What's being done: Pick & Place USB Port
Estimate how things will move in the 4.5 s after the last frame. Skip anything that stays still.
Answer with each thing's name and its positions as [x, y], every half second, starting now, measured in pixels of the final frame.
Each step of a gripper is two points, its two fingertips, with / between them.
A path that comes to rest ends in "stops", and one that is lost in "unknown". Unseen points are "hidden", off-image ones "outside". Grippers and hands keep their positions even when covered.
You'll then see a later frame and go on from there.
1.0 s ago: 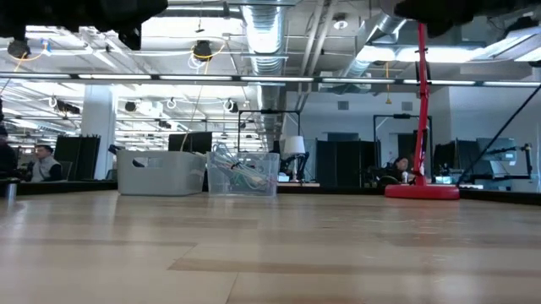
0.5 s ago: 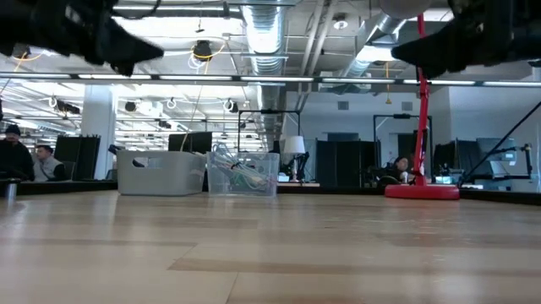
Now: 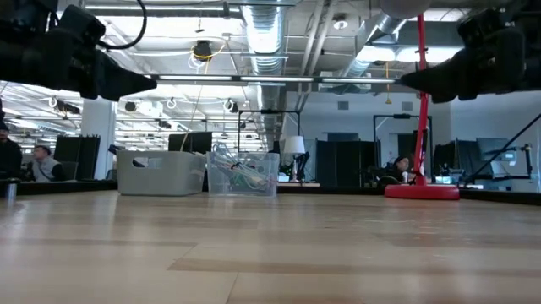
robot's left gripper: [156, 85]/[156, 85] [157, 95]/[157, 95] [158, 106]/[158, 106] [158, 114]/[158, 114] [158, 114]/[158, 113] [155, 72]/[155, 72] [151, 52]/[150, 52] [154, 61]/[154, 60] [159, 88]/[159, 88] [160, 112]/[160, 112]
robot's right gripper: [401, 77]/[400, 78] [401, 88]/[400, 88] [401, 105]/[400, 105] stops

